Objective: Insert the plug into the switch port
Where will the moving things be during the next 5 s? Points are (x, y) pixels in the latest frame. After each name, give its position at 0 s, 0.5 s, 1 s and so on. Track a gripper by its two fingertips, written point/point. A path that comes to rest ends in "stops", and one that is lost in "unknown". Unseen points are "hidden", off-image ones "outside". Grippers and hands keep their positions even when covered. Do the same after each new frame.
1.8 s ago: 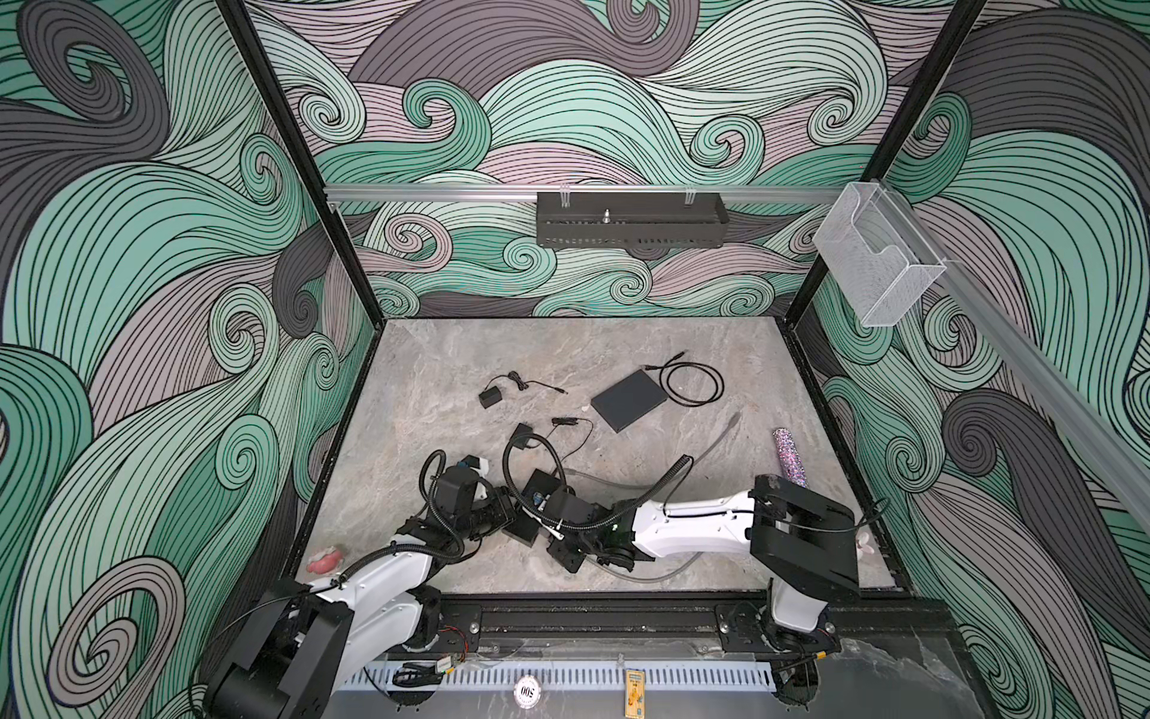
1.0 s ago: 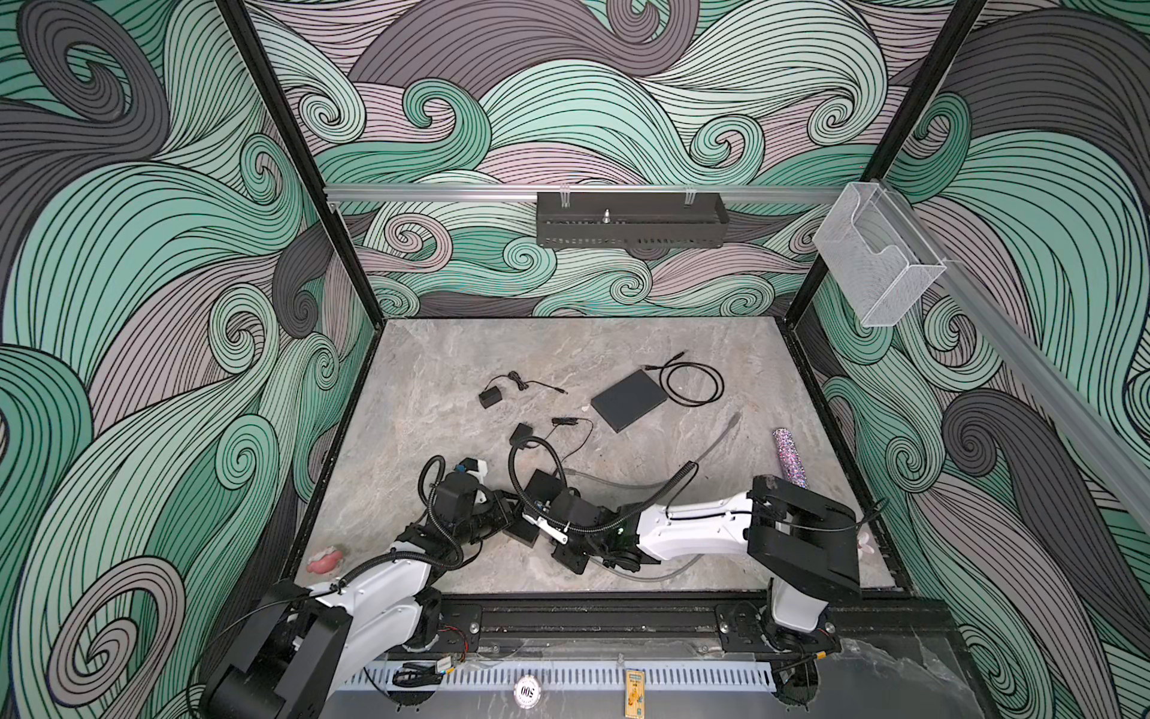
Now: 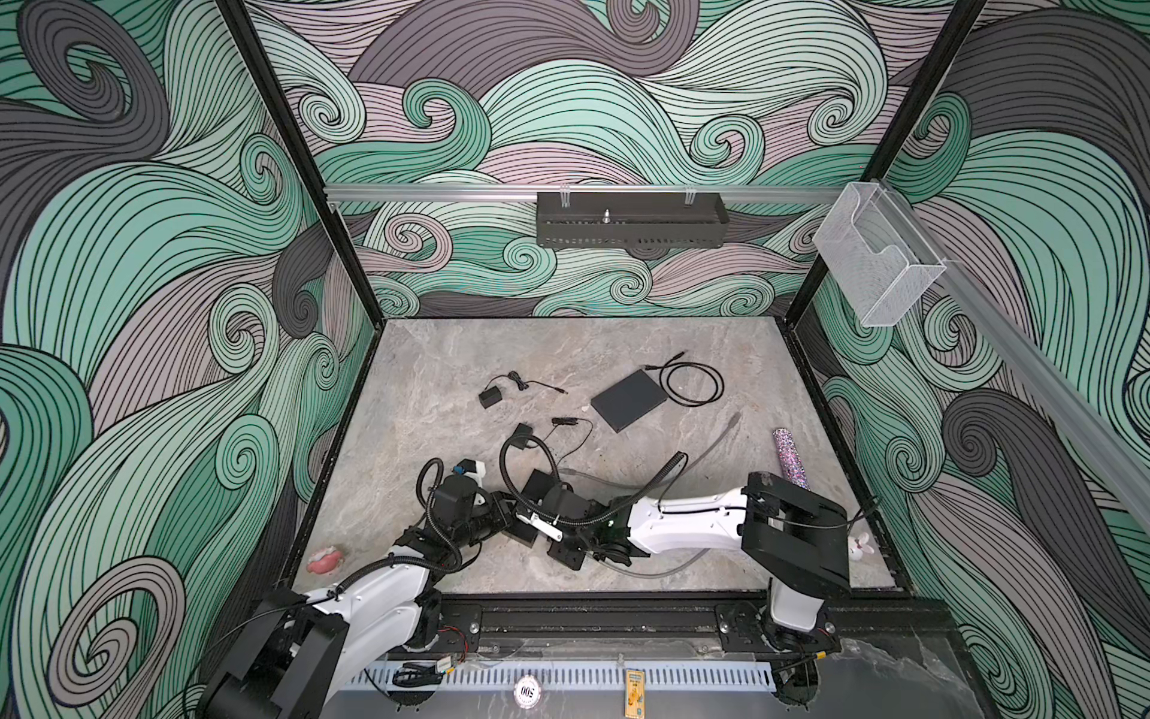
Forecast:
robot's left gripper: (514, 512)/(523, 506) (512, 510)/(521, 504) (510, 506)/(520, 500) (511, 501)/(520, 496) (514, 503)/(525, 497) (504, 494)/(531, 480) (498, 493)/(524, 480) (498, 500)/(523, 488) (500, 473)/(526, 463) (487, 409)/(526, 410) (490, 419)/(528, 423)
robot's right gripper: (549, 538)/(551, 534) (548, 534)/(549, 531) (545, 530)/(547, 526) (545, 527)/(546, 524) (550, 530)/(552, 526) (542, 521)/(544, 518) (554, 532)/(556, 528) (553, 549)/(556, 542) (580, 496)/(588, 481) (610, 453)/(620, 445) (608, 461)/(617, 454)

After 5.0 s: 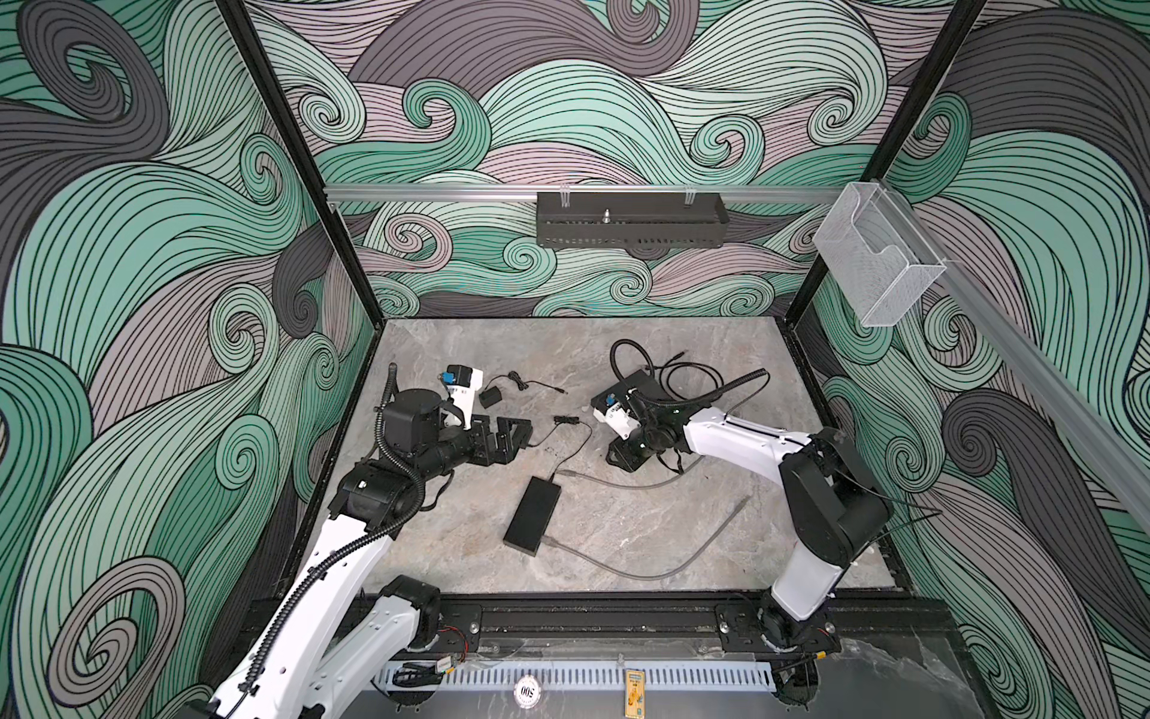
gray ethernet cable: (661, 482) (661, 482) (661, 483) (676, 509) (695, 512) (681, 533) (673, 544) stops
robot's left gripper: (490, 419)/(528, 423) (489, 421)/(528, 427) (486, 423)/(525, 428) (489, 425)/(525, 430) (529, 434)/(548, 445) (569, 488)/(574, 520) (569, 502)/(575, 526) (571, 507)/(575, 524) (573, 511)/(576, 522) stops
robot's right gripper: (608, 461)/(617, 454) (592, 485)/(599, 476) (582, 487)/(586, 481) (602, 496)/(603, 495) (617, 489)/(618, 488) (609, 510)/(610, 509) (605, 528)/(605, 527) (602, 533)/(602, 531) (598, 530)/(598, 528) (598, 527)/(599, 525) (594, 548)/(595, 526)

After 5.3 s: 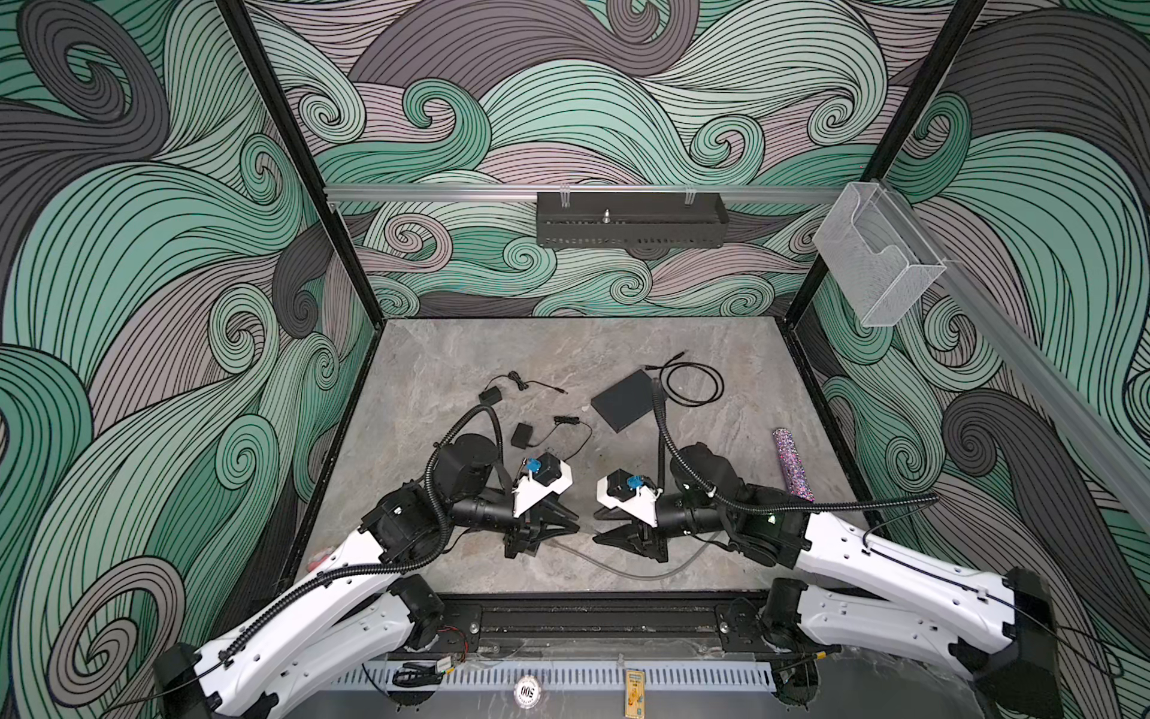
robot's left gripper: (577, 521)/(577, 526) (578, 525)/(578, 530) (578, 526)/(578, 531) (578, 525)/(578, 531) (563, 486)/(578, 520) (507, 477)/(551, 484) (507, 503)/(541, 501) (502, 495)/(536, 495) (506, 493)/(536, 495) (518, 496)/(540, 498) (521, 500)/(542, 500)
robot's right gripper: (594, 539)/(595, 518) (593, 549)/(591, 530) (589, 544)/(589, 527) (588, 540)/(588, 536) (591, 532)/(592, 528) (602, 509)/(603, 505) (589, 520)/(591, 516) (586, 527)/(588, 523) (583, 526)/(584, 523) (573, 531)/(574, 528) (569, 529)/(570, 525)

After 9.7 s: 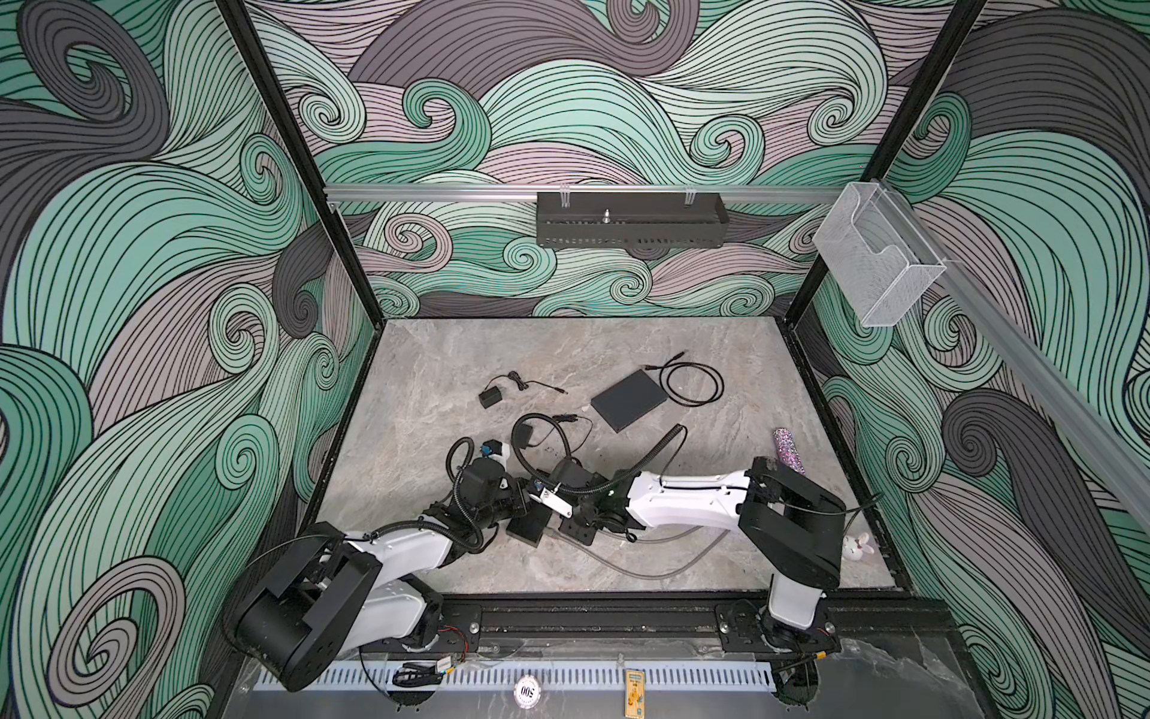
gray ethernet cable: (654, 577) (658, 575) (662, 566) (669, 541) stops
gray ethernet cable: (658, 537) (659, 534) (661, 525) stops
robot's left gripper: (527, 496)/(538, 493) (527, 496)/(538, 493) (526, 495)/(537, 492) (528, 496)/(538, 494) (528, 496)/(538, 494) (528, 495)/(538, 493) (528, 495)/(538, 493) (529, 501)/(541, 499) (502, 492)/(537, 486) (498, 448)/(532, 446) (480, 430)/(516, 432)
robot's right gripper: (566, 516)/(568, 513) (566, 517)/(567, 514) (567, 511)/(568, 508) (571, 498)/(572, 495) (569, 501)/(570, 498) (570, 501)/(571, 498) (570, 500)/(571, 497) (561, 510)/(563, 498) (555, 489)/(562, 469) (585, 433)/(606, 419) (550, 392)/(568, 379)

